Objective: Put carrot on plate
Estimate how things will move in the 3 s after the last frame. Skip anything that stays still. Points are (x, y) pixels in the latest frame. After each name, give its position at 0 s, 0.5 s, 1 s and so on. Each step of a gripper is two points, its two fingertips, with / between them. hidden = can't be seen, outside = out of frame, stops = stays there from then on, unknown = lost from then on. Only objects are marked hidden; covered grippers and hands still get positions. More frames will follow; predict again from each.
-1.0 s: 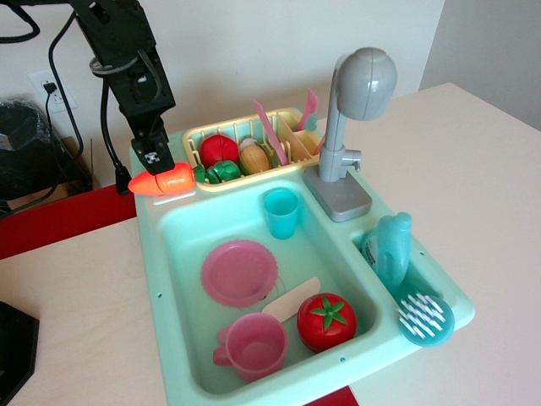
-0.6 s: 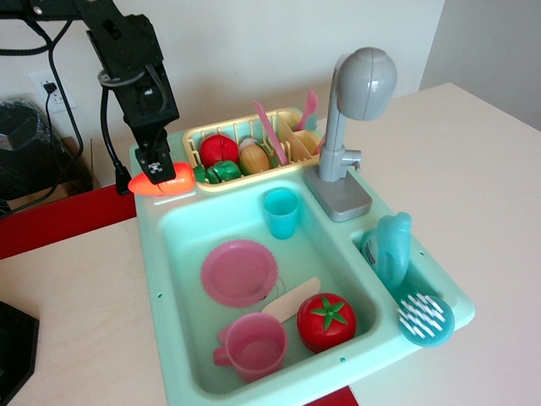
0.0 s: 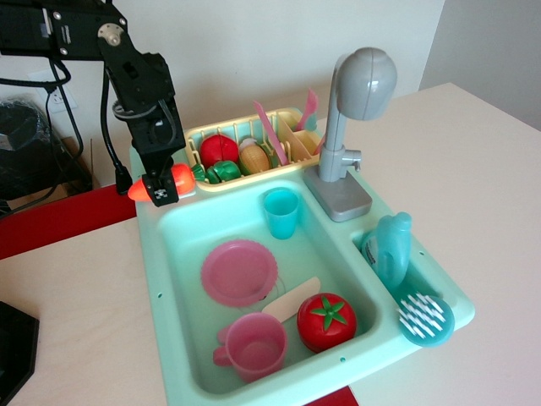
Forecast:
orange toy carrot: (167, 182) (164, 187) (162, 195) (203, 201) (239, 238) (248, 258) (250, 270)
black robot gripper: (167, 204)/(160, 178) (164, 212)/(157, 184) (162, 222)/(153, 192) (203, 230)/(195, 201) (238, 266)/(232, 235) (245, 284)/(239, 254) (236, 293)/(230, 265)

